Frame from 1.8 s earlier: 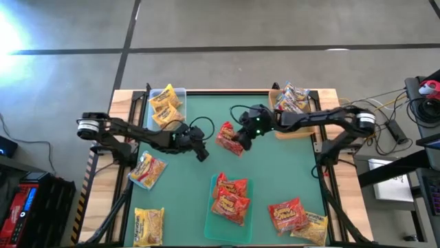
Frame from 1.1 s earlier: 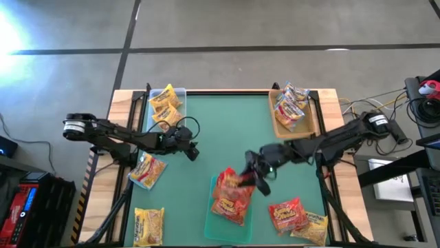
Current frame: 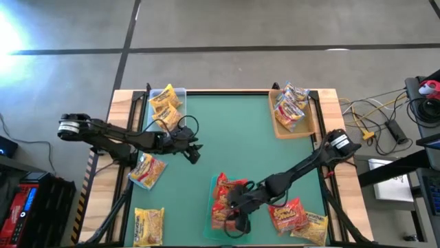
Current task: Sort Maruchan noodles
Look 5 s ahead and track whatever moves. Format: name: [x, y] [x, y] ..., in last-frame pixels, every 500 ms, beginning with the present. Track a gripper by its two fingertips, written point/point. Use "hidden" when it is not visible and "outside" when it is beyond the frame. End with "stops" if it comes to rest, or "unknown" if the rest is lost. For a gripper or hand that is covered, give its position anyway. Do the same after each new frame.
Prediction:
multicolored noodle packet with blue edges: [147, 170] [147, 170] [147, 170] [147, 170] [147, 170] [148, 170] [151, 171] [159, 170] [179, 167] [183, 167] [199, 161]
robot's left gripper: [198, 140]/[202, 145] [198, 141]/[202, 147] [187, 159]/[190, 164] [152, 167]/[158, 171] [147, 168]/[152, 173] [144, 171]/[150, 175] [148, 173]/[154, 177] [164, 172]/[169, 177] [180, 166]/[184, 172] [166, 172]/[172, 176] [184, 158]/[188, 163]
robot's right gripper: [228, 217]/[228, 212] [231, 220]/[231, 210] [229, 194]/[229, 182] [228, 175]/[228, 164] [245, 168]/[245, 157] [252, 160]/[254, 149] stops

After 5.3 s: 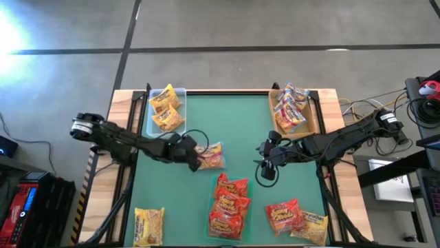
multicolored noodle packet with blue edges: [209, 156] [209, 156] [215, 154] [228, 149] [235, 145] [237, 143] stops
robot's left gripper: [193, 148]/[197, 153] [195, 161]/[200, 166] [199, 159]/[203, 165] [212, 148]/[215, 154] [220, 135]/[223, 141] [227, 140]/[229, 146] [228, 142]/[230, 148] stops
robot's right gripper: [254, 160]/[256, 150] [254, 160]/[256, 150] [254, 160]/[256, 150] [253, 157]/[256, 147] [254, 140]/[260, 132] [248, 137]/[253, 131] [246, 139]/[250, 134] [244, 139]/[248, 133] [242, 135]/[247, 130] stops

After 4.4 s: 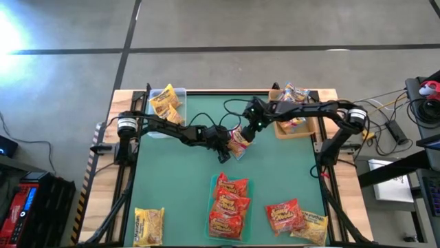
multicolored noodle packet with blue edges: [238, 142] [238, 142] [238, 142] [238, 142] [238, 142] [238, 143] [243, 141] [254, 128] [274, 112] [283, 117] [289, 121]
robot's left gripper: [226, 145]/[229, 151] [226, 145]/[229, 151] [226, 145]/[228, 151] [226, 145]/[229, 150] [225, 143]/[228, 149] [216, 142]/[219, 148] [213, 142]/[216, 148] [213, 138]/[216, 144] stops
robot's right gripper: [242, 135]/[246, 129] [240, 136]/[244, 131] [240, 138]/[245, 133] [236, 144]/[241, 139] [238, 144]/[240, 141] [241, 145]/[242, 143] [247, 140]/[247, 140] [257, 128]/[258, 127] [277, 113]/[277, 112] [295, 119]/[295, 118] [295, 123]/[296, 120]

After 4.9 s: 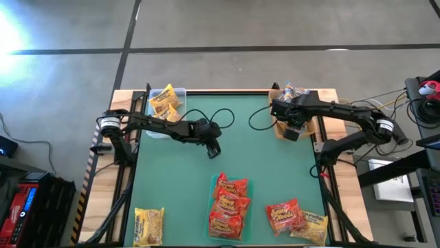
red noodle packet: [285, 216] [285, 216] [285, 216] [285, 216] [285, 216] [285, 216] [283, 216] [270, 195] [270, 194] [264, 179] [251, 163]
robot's left gripper: [215, 136]/[218, 142] [215, 137]/[218, 143] [210, 137]/[213, 143] [207, 144]/[210, 150] [212, 144]/[214, 151] stops
robot's right gripper: [295, 122]/[295, 121] [293, 118]/[294, 114] [278, 133]/[280, 131] [278, 173]/[279, 170] [285, 222]/[286, 219] [290, 238]/[291, 235] [291, 225]/[292, 222] [274, 207]/[275, 205] [276, 219]/[276, 216] [271, 193]/[271, 191] [265, 180]/[265, 177]

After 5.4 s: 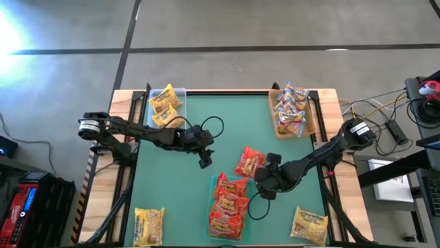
red noodle packet: [251, 163] [246, 156] [243, 153] [239, 152] [238, 150] [230, 150] [227, 148] [226, 146] [225, 144] stops
robot's left gripper: [212, 144]/[214, 151] [211, 144]/[214, 151] [211, 144]/[213, 151] [211, 144]/[214, 151] [217, 143]/[219, 149] [216, 144]/[218, 151] [216, 151]/[219, 157] [222, 153]/[225, 158] [218, 147]/[221, 152] [215, 148]/[219, 154] [214, 150]/[217, 155]
robot's right gripper: [262, 176]/[263, 173] [250, 156]/[251, 153] [256, 161]/[256, 158] [237, 162]/[237, 160] [253, 154]/[254, 152] [247, 152]/[248, 150] [241, 147]/[241, 145] [244, 146]/[244, 143] [245, 141]/[245, 139] [252, 127]/[253, 124] [252, 115]/[254, 112]

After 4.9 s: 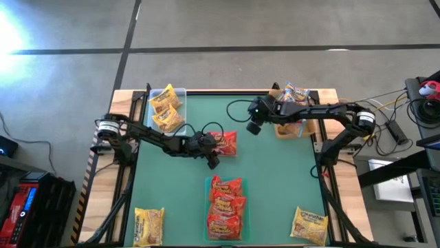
red noodle packet: [222, 144] [221, 146] [221, 147] [221, 147] [221, 147] [221, 148] [221, 148] [221, 148] [221, 151] [223, 151] [226, 160]
robot's left gripper: [214, 149]/[217, 155] [214, 153]/[217, 158] [213, 154]/[216, 160] [213, 154]/[216, 160] [213, 154]/[216, 160] [213, 154]/[216, 159] [213, 154]/[216, 159] [213, 153]/[216, 159] [213, 152]/[217, 157] [202, 146]/[206, 152] [192, 139]/[197, 144]
robot's right gripper: [253, 115]/[255, 112] [247, 118]/[250, 114] [243, 121]/[246, 117] [232, 127]/[235, 124] [226, 130]/[229, 125] [222, 141]/[226, 138] [221, 141]/[225, 138] [221, 148]/[224, 144] [222, 149]/[224, 147] [225, 149]/[226, 149] [229, 149]/[229, 149]

